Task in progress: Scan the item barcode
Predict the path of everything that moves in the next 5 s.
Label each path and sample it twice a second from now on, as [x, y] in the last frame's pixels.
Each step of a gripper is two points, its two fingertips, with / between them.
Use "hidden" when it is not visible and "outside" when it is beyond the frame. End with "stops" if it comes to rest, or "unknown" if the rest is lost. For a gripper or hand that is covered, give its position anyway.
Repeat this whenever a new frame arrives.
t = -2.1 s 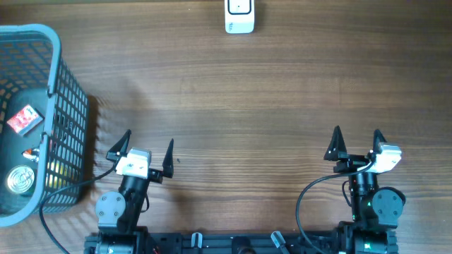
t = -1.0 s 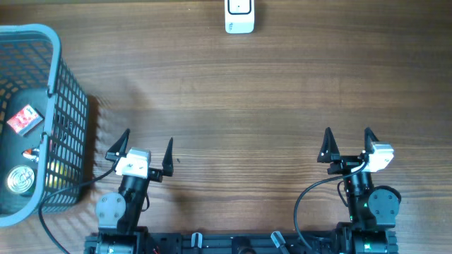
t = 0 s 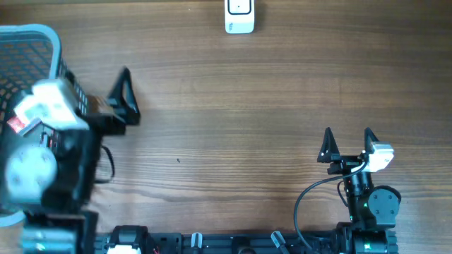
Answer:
teal tin can: hidden [22, 180] [22, 180] [22, 180] [22, 180] hidden [34, 187] stops
robot's left gripper: [70, 70]/[122, 66] outside outside/[1, 76] [8, 152]/[17, 110] [13, 171]/[16, 124] [28, 184]/[30, 141] [21, 190]/[13, 148] [33, 193]/[19, 155] [52, 194]/[41, 159] [59, 190]/[56, 153] [57, 193]/[58, 156]

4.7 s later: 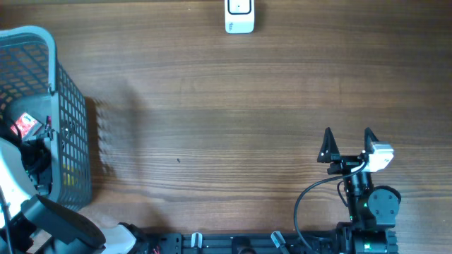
yellow candy container: [61, 175] [61, 175] [61, 175] [61, 175] [61, 175] [58, 173] [46, 166] [32, 143] [28, 113] [49, 70] [86, 44]
robot's left gripper: [60, 188]/[60, 152] [58, 193]/[58, 157] [65, 193]/[66, 167] [65, 189]/[66, 171] [65, 188]/[66, 172] [67, 189]/[67, 174] [46, 178]/[46, 161] [20, 162]/[19, 143] [16, 124]/[16, 104] [31, 79]/[33, 57] [72, 51]/[77, 30]

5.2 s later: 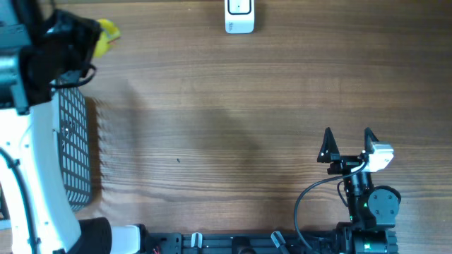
yellow candy container: [103, 37] [174, 49] [210, 76] [214, 80] [217, 84] [220, 87] [218, 87] [215, 88] stops
robot's left gripper: [92, 48]/[100, 27] [164, 54]/[177, 39] [196, 72]/[214, 67] [203, 75]/[220, 76] [211, 74]/[227, 76] [210, 79]/[226, 81] [202, 88]/[226, 90] [195, 78]/[229, 81] [73, 51]/[120, 27] outside outside

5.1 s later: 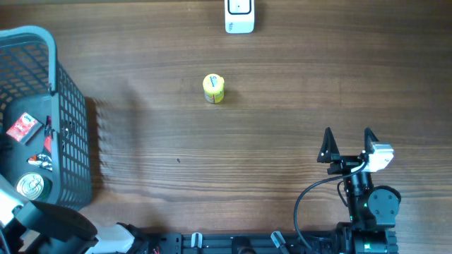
robot's left gripper: [1, 190]/outside [40, 200]/[38, 165] [30, 199]/[29, 164] [27, 203]/[29, 168] [33, 208]/[35, 174] [29, 206]/[30, 172] [30, 206]/[32, 173] [29, 199]/[30, 175] [29, 198]/[30, 175] [36, 194]/[37, 171] [2, 172]/outside

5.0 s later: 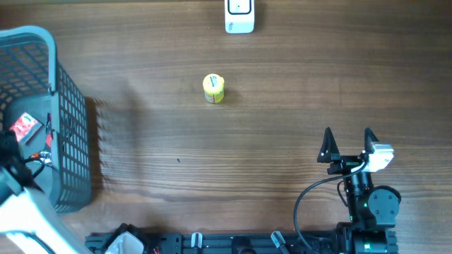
teal tin can: hidden hidden [172, 131] [251, 103] [256, 102] stops
robot's left gripper: outside outside [53, 68]/[53, 46] [98, 64]/[104, 42] [97, 66]/[105, 44] [122, 49]/[133, 30] [159, 52]/[178, 38] [179, 79]/[206, 72] [177, 85]/[211, 82] [165, 81]/[202, 76] [119, 73]/[160, 58]

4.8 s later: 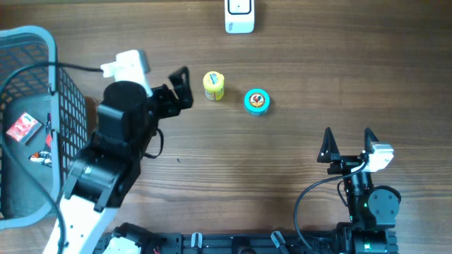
robot's left gripper: [144, 78]/[183, 69] [67, 65]/[107, 38] outside/[4, 56] outside outside/[4, 106] [10, 147]/[24, 114] [11, 145]/[27, 114] [15, 146]/[31, 116] [17, 144]/[32, 118] [19, 140]/[29, 120] [20, 140]/[30, 123]

